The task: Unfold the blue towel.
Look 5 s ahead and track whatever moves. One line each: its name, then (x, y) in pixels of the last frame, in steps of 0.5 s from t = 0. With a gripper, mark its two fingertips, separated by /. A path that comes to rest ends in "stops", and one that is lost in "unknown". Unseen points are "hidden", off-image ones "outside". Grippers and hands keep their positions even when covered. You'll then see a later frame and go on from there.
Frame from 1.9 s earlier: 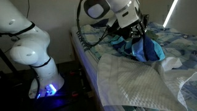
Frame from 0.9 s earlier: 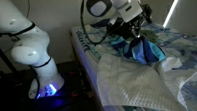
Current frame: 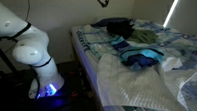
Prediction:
gripper: outside outside (121, 5)/outside (119, 15)/(117, 6) (120, 26)/(120, 17) (125, 31)/(127, 23) (125, 31)/(127, 23) (124, 37)/(128, 29) (120, 42)/(126, 36) (119, 46)/(127, 40) (121, 50)/(130, 45)

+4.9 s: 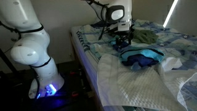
gripper: (121, 49)/(130, 44) (122, 51)/(129, 48) (125, 51)/(127, 50) (121, 53)/(128, 51) (124, 51)/(130, 49) (125, 50)/(129, 49) (121, 52)/(129, 49) (121, 52)/(129, 49) (120, 54)/(128, 51) (121, 56)/(128, 55) (124, 56)/(127, 56)

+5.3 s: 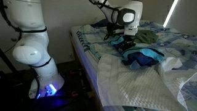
blue striped towel: (139, 55) (139, 55) (139, 54) (139, 54) (139, 54) (139, 54) (139, 54) (139, 54) (139, 54) (138, 56) (135, 57)
gripper: (126, 55)/(127, 55) (124, 55)/(129, 54) (126, 55)/(128, 54) (124, 54)/(130, 52) (126, 53)/(128, 52) (128, 51)/(128, 51) (128, 50)/(129, 50) (129, 50)/(129, 50) (129, 45)/(129, 45) (125, 41)/(126, 41) (116, 45)/(116, 45)

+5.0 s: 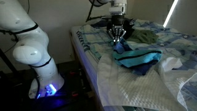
blue striped towel: (135, 57) (135, 57) (134, 58) (130, 58) (123, 60) (120, 61) (115, 64) stops
gripper: (116, 45)/(116, 45) (115, 46)/(116, 46) (111, 47)/(112, 47) (104, 50)/(105, 50) (94, 54)/(94, 54) (91, 56)/(92, 56) (88, 58)/(93, 59) (85, 55)/(99, 58) (98, 56)/(112, 57) (106, 63)/(118, 62) (109, 63)/(119, 62)

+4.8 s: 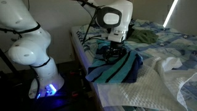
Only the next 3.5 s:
blue striped towel: (115, 64) (115, 64) (115, 65) (116, 66) (116, 68) stops
gripper: (107, 64)/(119, 62) (114, 63)/(119, 62) (119, 66)/(119, 66) (122, 73)/(122, 73) (123, 81)/(123, 81) (117, 85)/(123, 84) (112, 78)/(125, 74) (106, 58)/(120, 54)

